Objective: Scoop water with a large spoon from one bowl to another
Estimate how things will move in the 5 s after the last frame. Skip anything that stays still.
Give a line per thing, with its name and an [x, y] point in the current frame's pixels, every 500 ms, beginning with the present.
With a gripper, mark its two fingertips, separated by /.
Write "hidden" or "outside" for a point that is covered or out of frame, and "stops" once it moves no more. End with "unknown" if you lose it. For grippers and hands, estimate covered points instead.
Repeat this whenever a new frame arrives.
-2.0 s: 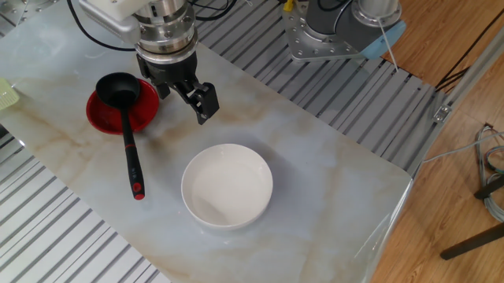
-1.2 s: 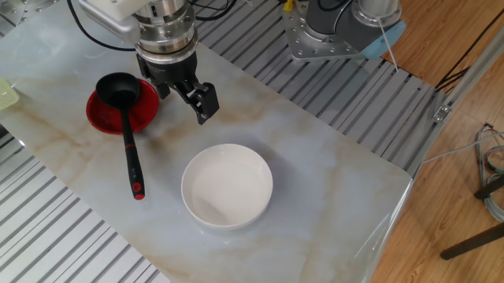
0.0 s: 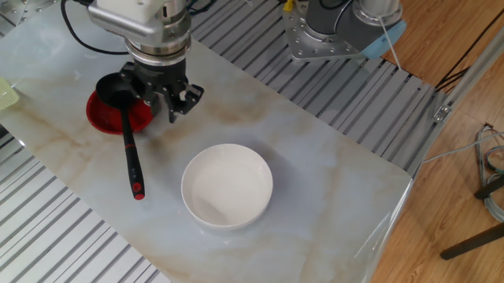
gripper: [173, 117]/[155, 111] [169, 121]/[150, 118] [173, 123]/[154, 121] [164, 134]/[142, 134] [155, 144]/[133, 144] [138, 154]/[113, 156] [135, 158]/[109, 161] [131, 161]/[100, 166] [136, 162]/[103, 167] [138, 155]/[106, 160] [141, 155]/[109, 159]

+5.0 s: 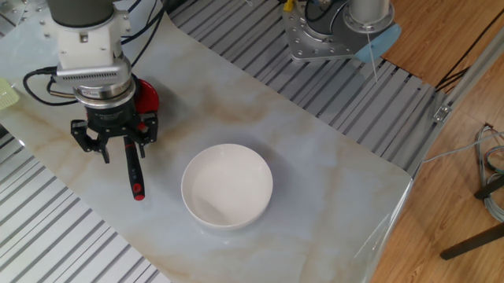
gripper: [142, 155]/[109, 159] [145, 153]/[113, 157] [146, 153]/[115, 157] [147, 153]/[116, 156] [147, 157]/[116, 160] [145, 162]/[115, 166] [147, 167]/[117, 170] [147, 169]/[118, 172] [144, 170]/[120, 173] [140, 172]/[124, 173] [133, 173]/[133, 173]

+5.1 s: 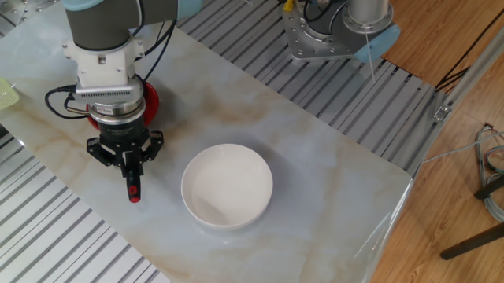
black ladle with red accents: [128, 134] [128, 137] [126, 138] [123, 138] [121, 139] [120, 139] [121, 141] [127, 146] [132, 148] [138, 151] [153, 157]
gripper: [134, 173]/[133, 173] [135, 177]/[134, 177] [131, 178]/[130, 179] [127, 175]/[126, 175] [125, 175]/[124, 175] [123, 177]/[122, 177] [127, 182]/[126, 182] [132, 187]/[132, 187] [134, 188]/[133, 188] [142, 196]/[141, 196] [157, 203]/[157, 203]

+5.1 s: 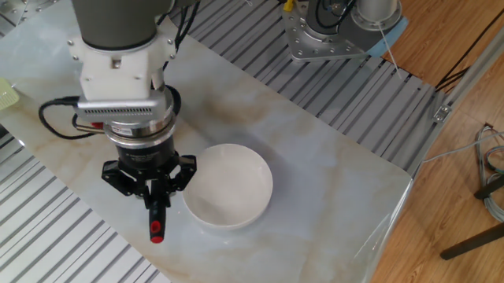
black ladle with red accents: [156, 158] [161, 162] [176, 171] [190, 179] [202, 185] [212, 188] [215, 188] [219, 195] [226, 205] [229, 210] [233, 215]
gripper: [159, 202]/[158, 202] [166, 208]/[165, 208] [183, 219]/[182, 219] [190, 217]/[189, 217] [211, 229]/[210, 229] [217, 225]/[217, 225] [218, 221]/[218, 221] [225, 232]/[224, 232] [231, 242]/[231, 242] [234, 249]/[233, 249] [236, 253]/[235, 254]

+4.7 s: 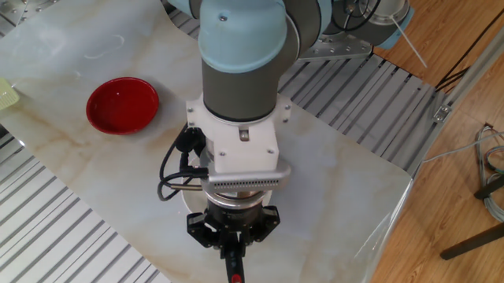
black ladle with red accents: [229, 212] [236, 217] [243, 216] [247, 220] [244, 226] [241, 225] [239, 227] [242, 233] [244, 235] [243, 234] [238, 231]
gripper: [234, 251]/[233, 251] [240, 256]/[239, 256] [249, 253]/[248, 253] [253, 257]/[253, 257] [253, 265]/[252, 265] [251, 263]/[250, 264] [251, 269]/[250, 269] [256, 274]/[255, 274] [260, 280]/[259, 280] [257, 277]/[256, 277] [254, 276]/[253, 276]

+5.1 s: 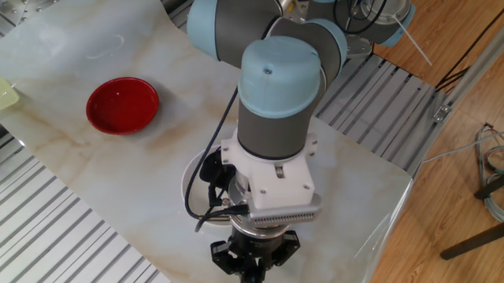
gripper: [253, 276]/[252, 276] [259, 273]/[245, 275] [264, 270]/[238, 273] [262, 262]/[235, 265] [257, 249]/[230, 253] [253, 236]/[226, 240] [233, 219]/[224, 220] [218, 205]/[217, 205] [219, 198]/[218, 198] [218, 186]/[217, 186] [207, 173]/[206, 172]

